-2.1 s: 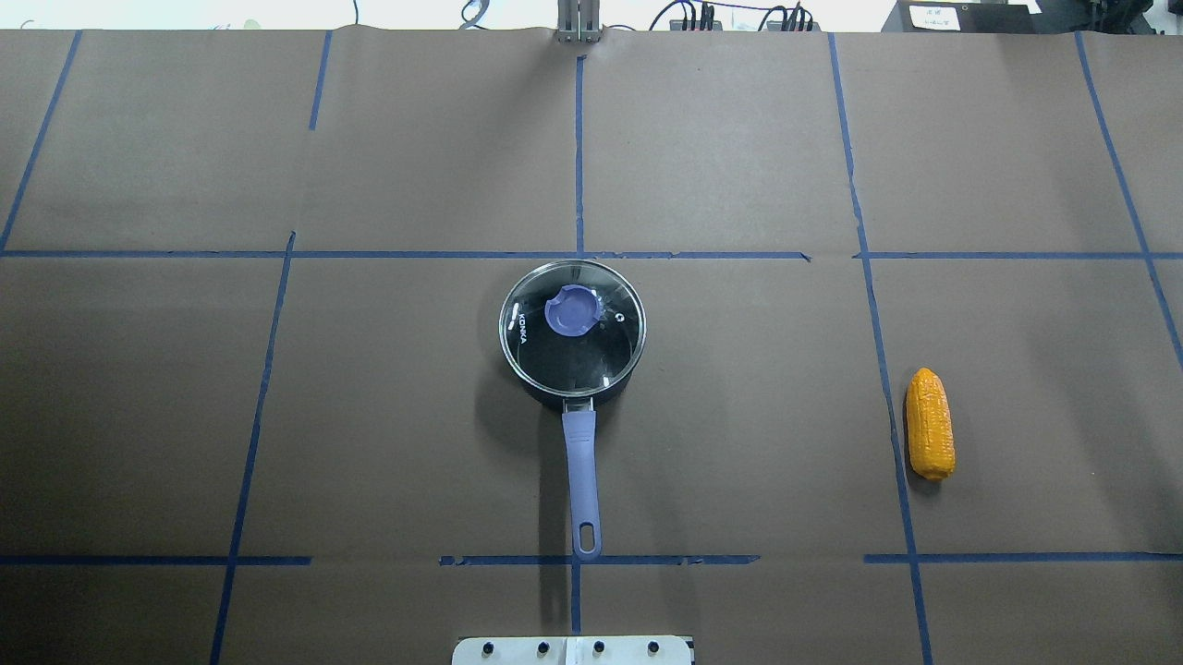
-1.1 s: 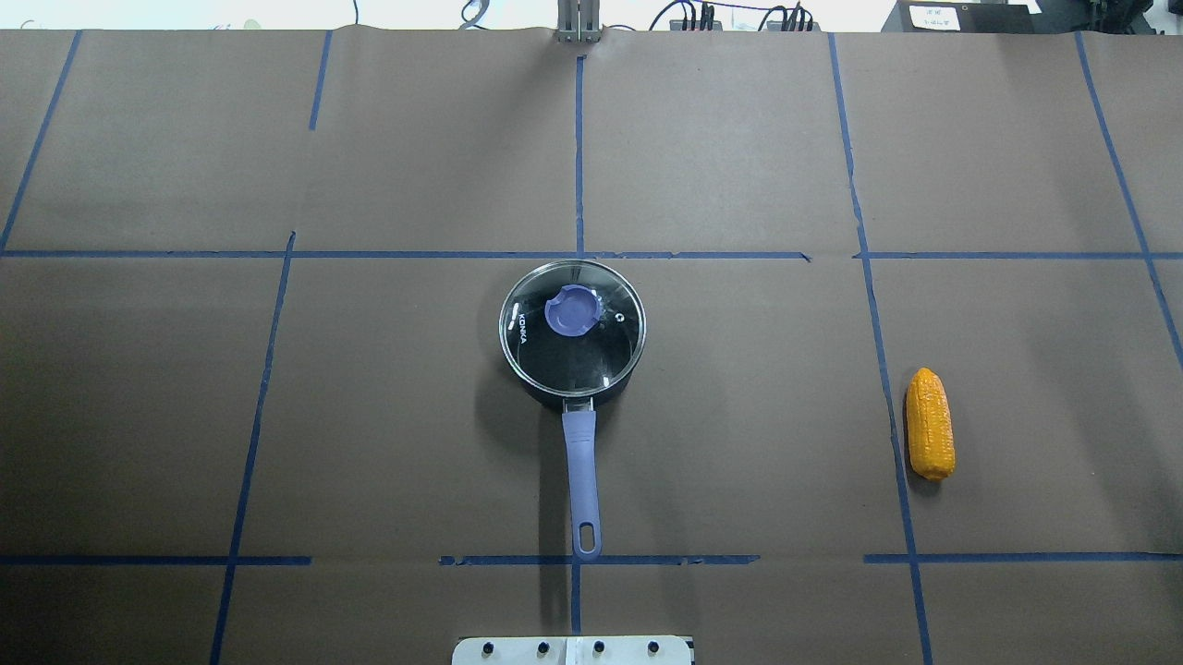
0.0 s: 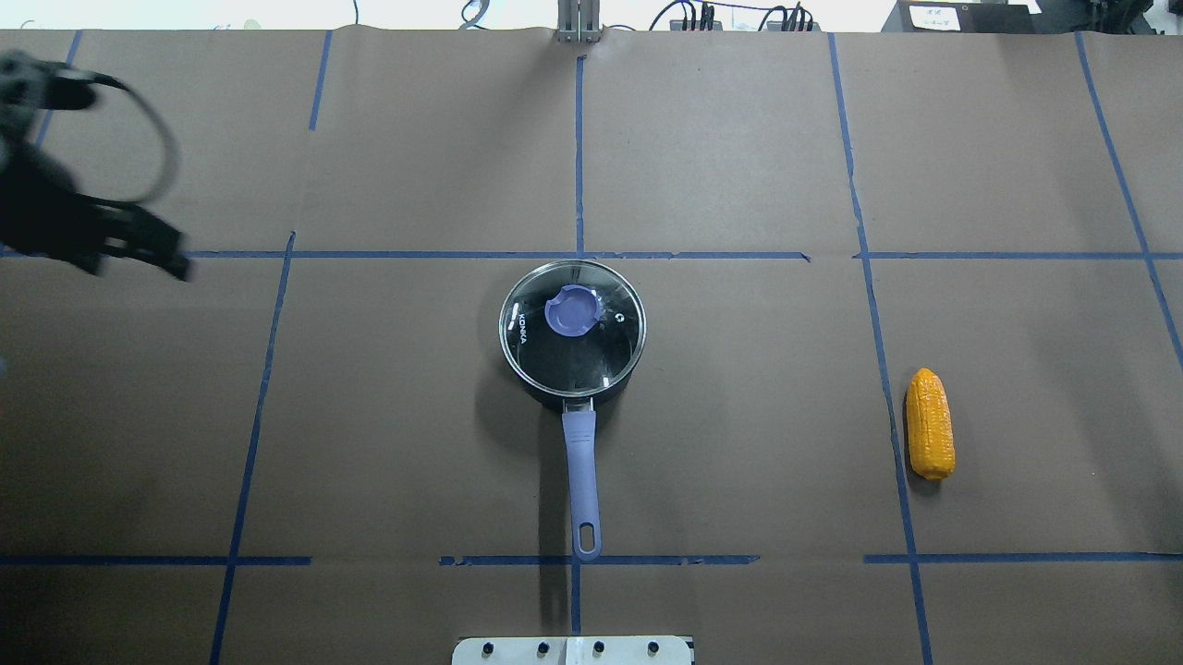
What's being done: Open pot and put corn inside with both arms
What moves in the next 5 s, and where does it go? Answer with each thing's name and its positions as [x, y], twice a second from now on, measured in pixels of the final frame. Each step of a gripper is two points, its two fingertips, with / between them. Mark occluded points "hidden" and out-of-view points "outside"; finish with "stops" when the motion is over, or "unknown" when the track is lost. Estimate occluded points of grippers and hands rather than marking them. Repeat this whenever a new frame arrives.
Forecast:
glass lid with purple knob: [573, 327] [573, 327] [573, 327] [573, 327] [573, 327] [575, 327] [572, 327] [487, 328] [403, 328] [369, 343] [360, 363]
robot's left gripper: [99, 269]/[180, 274] [380, 344]/[464, 346] [479, 325]/[560, 326] [531, 315]/[608, 308] [541, 314]/[616, 308] [541, 313]/[612, 308] [552, 310]/[604, 306] [507, 288]/[563, 284] [371, 305]/[426, 303] [345, 330]/[394, 328] [331, 348]/[379, 346]

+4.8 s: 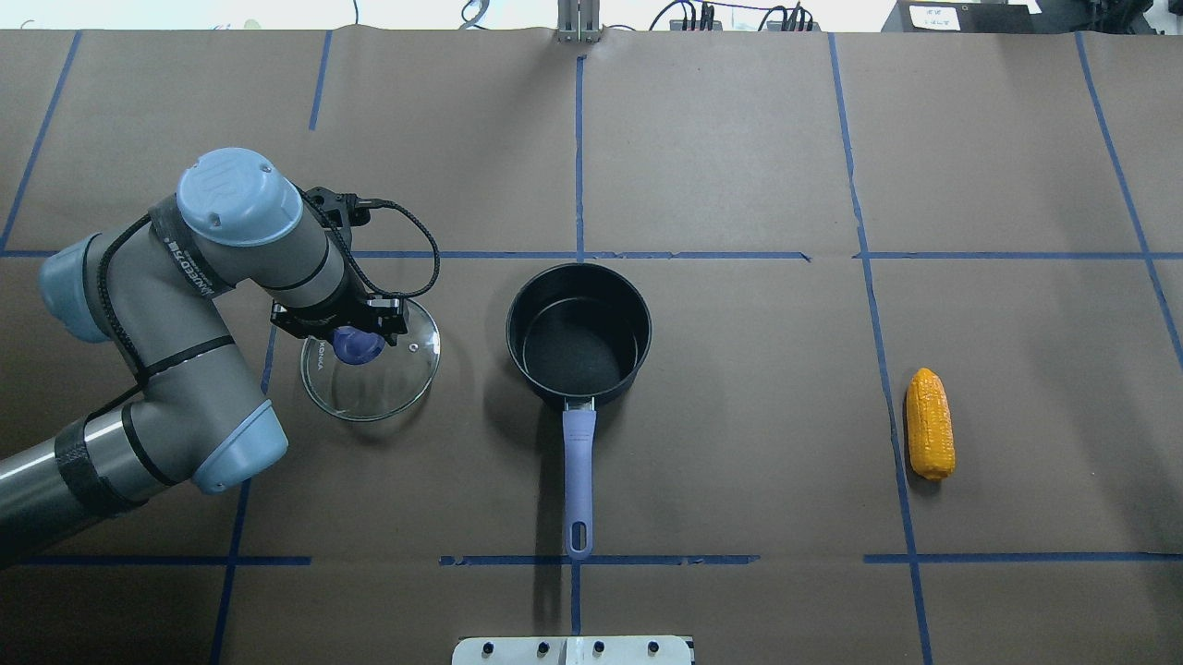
yellow corn cob: [930, 423] [930, 423] [930, 423] [930, 423] [930, 423] [926, 423] [901, 416] [720, 373] [594, 348] [573, 344] [576, 346]
robot's left gripper: [342, 341]/[390, 339] [324, 352]/[372, 350] [304, 330]/[375, 325] [257, 323]/[330, 316] [240, 321]/[314, 313] [239, 321]/[314, 313] [237, 319]/[311, 311] [204, 317]/[280, 307] [201, 317]/[277, 307] [201, 318]/[278, 307] [186, 325]/[263, 317]
robot's right gripper: outside outside [1152, 336]/outside [984, 373]/[1053, 381] [916, 419]/[983, 433] [891, 418]/[947, 429] [888, 415]/[916, 420] [708, 364]/[737, 372] [572, 341]/[602, 351] [554, 331]/[583, 342] [562, 325]/[624, 347]

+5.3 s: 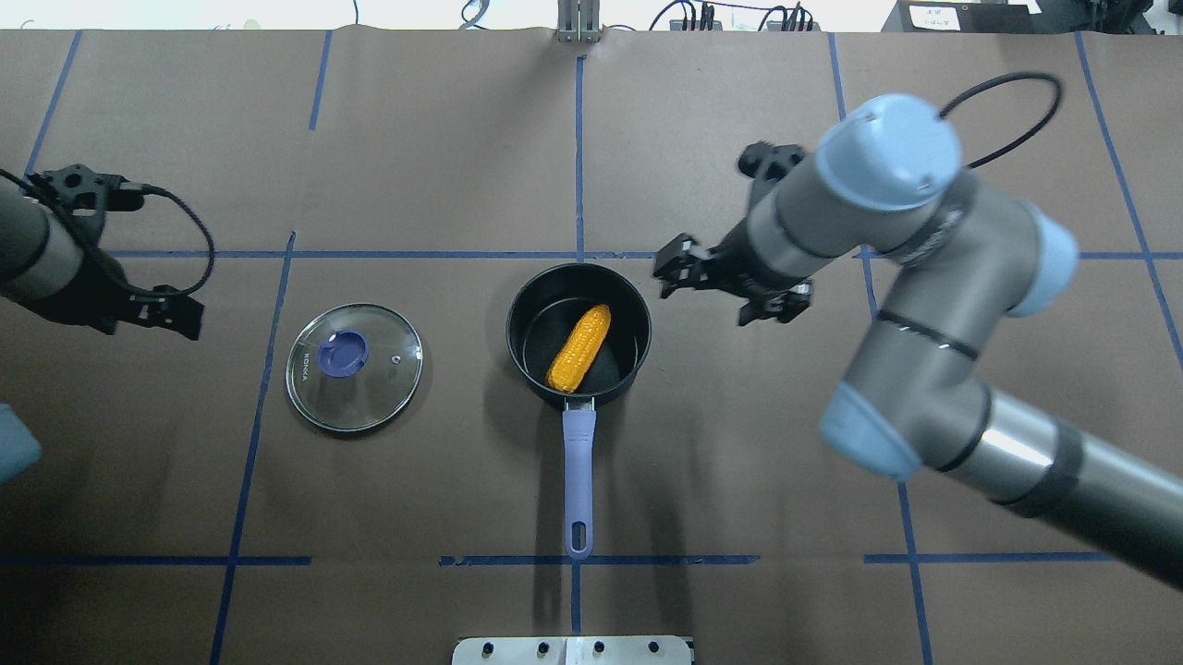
robot's left gripper: [114, 324]/[192, 330] outside outside outside outside outside outside stops
robot's right gripper: [669, 293]/[739, 317] [914, 246]/[984, 258] [1170, 289]/outside outside outside outside outside outside outside outside outside

